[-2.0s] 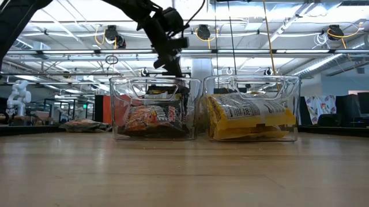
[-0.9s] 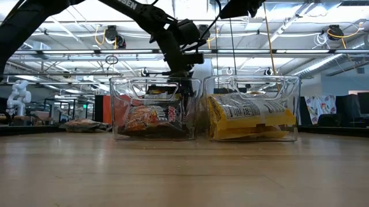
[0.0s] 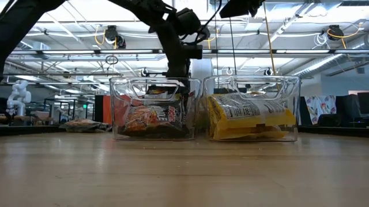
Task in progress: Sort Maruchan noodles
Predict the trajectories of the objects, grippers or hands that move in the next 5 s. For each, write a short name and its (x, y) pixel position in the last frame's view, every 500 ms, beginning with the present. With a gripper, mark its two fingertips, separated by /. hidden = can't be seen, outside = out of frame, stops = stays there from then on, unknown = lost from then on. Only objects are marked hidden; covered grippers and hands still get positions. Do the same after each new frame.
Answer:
black and orange noodle packet: (85, 126) (85, 126) (85, 126) (85, 126) (85, 126) (85, 126) (85, 126) (85, 126) (82, 126) (76, 127) (69, 127)
robot's left gripper: (190, 85)/(189, 87) (167, 46)/(168, 47) (119, 10)/(121, 8) (75, 0)/outside outside (50, 15)/(52, 15) (80, 58)/(83, 59) (90, 92)/(90, 92) (92, 115)/(92, 115) (89, 124)/(89, 124) (75, 125)/(75, 125)
robot's right gripper: (219, 14)/(220, 16) outside outside outside outside outside outside outside outside outside outside

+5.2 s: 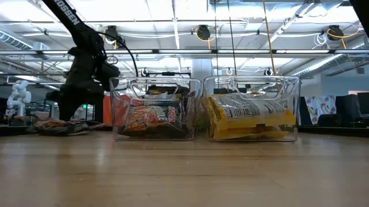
black and orange noodle packet: (67, 128) (55, 128) (37, 127) stops
robot's left gripper: (65, 123)/(65, 123) (52, 117)/(52, 117) (28, 132)/(29, 132) (42, 124)/(42, 124) (68, 43)/(68, 43) (39, 24)/(39, 24) (34, 17)/(34, 17) (32, 17)/(32, 16) (31, 16)/(31, 16) (31, 16)/(31, 16) (29, 15)/(29, 14)
robot's right gripper: outside outside outside outside outside outside outside (93, 24)/(95, 27) (68, 53)/(74, 59) (88, 95)/(95, 95) (91, 103)/(94, 101)

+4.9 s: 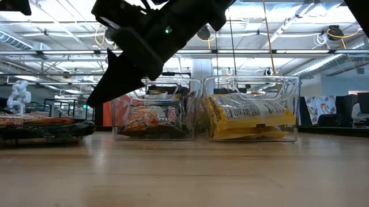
robot's left gripper: (29, 15)/(29, 14) (28, 15)/(28, 14) (25, 13)/(25, 12) (25, 12)/(25, 12) (22, 11)/(22, 11) (19, 10)/(19, 10) (19, 10)/(19, 9) (20, 8)/(20, 7) (13, 5)/(13, 5) (13, 5)/(13, 5) (9, 4)/(9, 3)
robot's right gripper: (91, 99)/(95, 98) (83, 114)/(87, 108) (92, 120)/(95, 114) (92, 120)/(95, 115) (92, 121)/(93, 117) (103, 130)/(103, 127) (104, 94)/(107, 95) (58, 75)/(65, 80) (63, 106)/(75, 107) (71, 140)/(83, 138) (72, 104)/(84, 105)

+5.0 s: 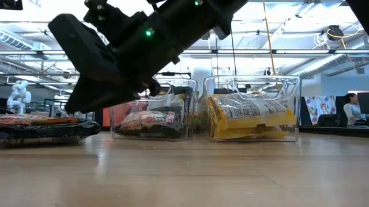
black and orange noodle packet: (42, 129) (42, 129) (42, 129) (43, 129) (46, 129) (46, 129) stops
black and orange noodle packet: (148, 124) (149, 124) (148, 124) (147, 123) (146, 121) (146, 122) (146, 124) (144, 119) (141, 118) (139, 120) (138, 126)
robot's left gripper: (9, 4)/(9, 3) (9, 4)/(9, 3) (9, 4)/(9, 3) (9, 4)/(9, 3) (9, 4)/(9, 3) (9, 4)/(9, 3) (9, 4)/(9, 3) (9, 4)/(9, 3) (9, 4)/(9, 3) (9, 4)/(9, 3) (1, 3)/(1, 3)
robot's right gripper: (72, 104)/(84, 105) (95, 121)/(105, 120) (99, 118)/(108, 116) (97, 125)/(105, 122) (102, 124)/(109, 119) (99, 125)/(106, 121) (100, 128)/(108, 124) (102, 128)/(107, 121) (89, 122)/(95, 117) (85, 121)/(91, 116) (26, 62)/(39, 62)

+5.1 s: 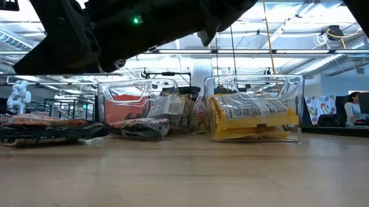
black and orange noodle packet: (49, 129) (49, 129) (49, 130) (48, 129) (46, 128) (49, 128) (52, 128) (53, 129) (56, 120) (58, 98) (63, 63)
robot's right gripper: (26, 61)/(39, 63) (6, 51)/(22, 54) (7, 120)/(21, 114) (34, 128)/(43, 119) (25, 125)/(34, 115) (35, 119)/(42, 108) (54, 130)/(61, 122) (53, 132)/(56, 130) (55, 110)/(55, 110) (63, 56)/(63, 56) (74, 10)/(74, 10)

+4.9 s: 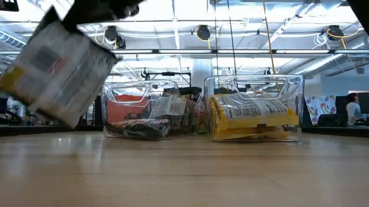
black and orange noodle packet: (57, 72) (88, 28) (114, 40) (140, 53) (150, 67) (153, 80) (148, 93) (149, 98) (149, 100) (149, 100) (147, 97)
robot's right gripper: (71, 22)/(71, 22) outside outside (142, 16)/(142, 16) (145, 28)/(145, 28) (144, 41)/(144, 41) (139, 66)/(139, 66) (144, 75)/(144, 75) (145, 76)/(145, 76) (143, 75)/(143, 75) (136, 67)/(136, 67)

